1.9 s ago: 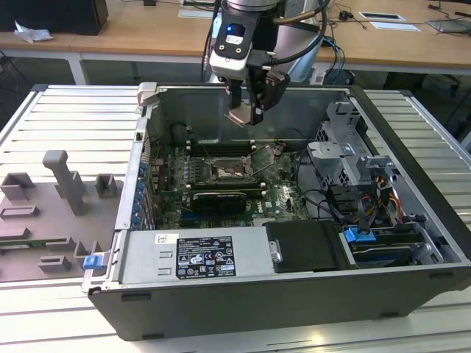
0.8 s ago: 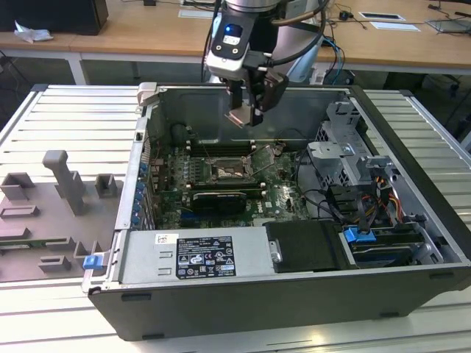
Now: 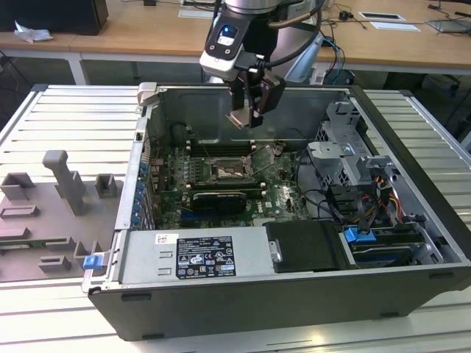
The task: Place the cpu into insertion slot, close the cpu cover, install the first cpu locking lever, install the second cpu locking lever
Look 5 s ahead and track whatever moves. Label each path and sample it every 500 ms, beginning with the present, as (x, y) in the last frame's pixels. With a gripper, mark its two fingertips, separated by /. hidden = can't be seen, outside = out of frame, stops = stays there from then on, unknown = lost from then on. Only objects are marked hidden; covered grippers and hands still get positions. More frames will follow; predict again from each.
silver square CPU: (243, 118) (243, 119) (243, 120) (243, 120) (243, 121) (243, 123) (243, 124) (243, 125) (243, 128) (243, 132) (241, 135)
gripper: (254, 128)/(239, 114) (254, 129)/(240, 114) (253, 130)/(240, 115) (253, 131)/(241, 116) (253, 132)/(241, 117) (253, 133)/(242, 117) (252, 134)/(242, 119) (252, 135)/(243, 120) (251, 140)/(242, 124) (249, 144)/(242, 128) (248, 147)/(241, 131)

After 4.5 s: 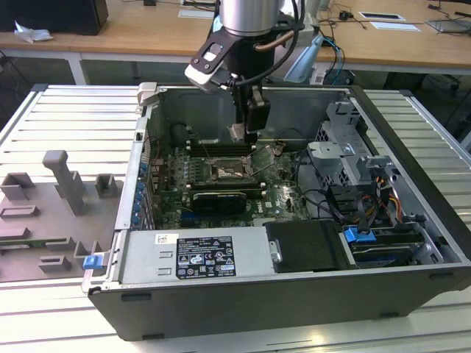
silver square CPU: (243, 132) (241, 135) (240, 138) (239, 139) (239, 141) (239, 143) (238, 146) (238, 148) (238, 151) (238, 154) (238, 157)
gripper: (249, 144)/(242, 128) (248, 147)/(241, 131) (247, 149)/(241, 132) (246, 150)/(240, 134) (246, 152)/(240, 136) (245, 154)/(239, 138) (245, 157)/(239, 141) (244, 159)/(239, 143) (244, 163)/(239, 147) (243, 166)/(239, 150) (243, 168)/(239, 152)

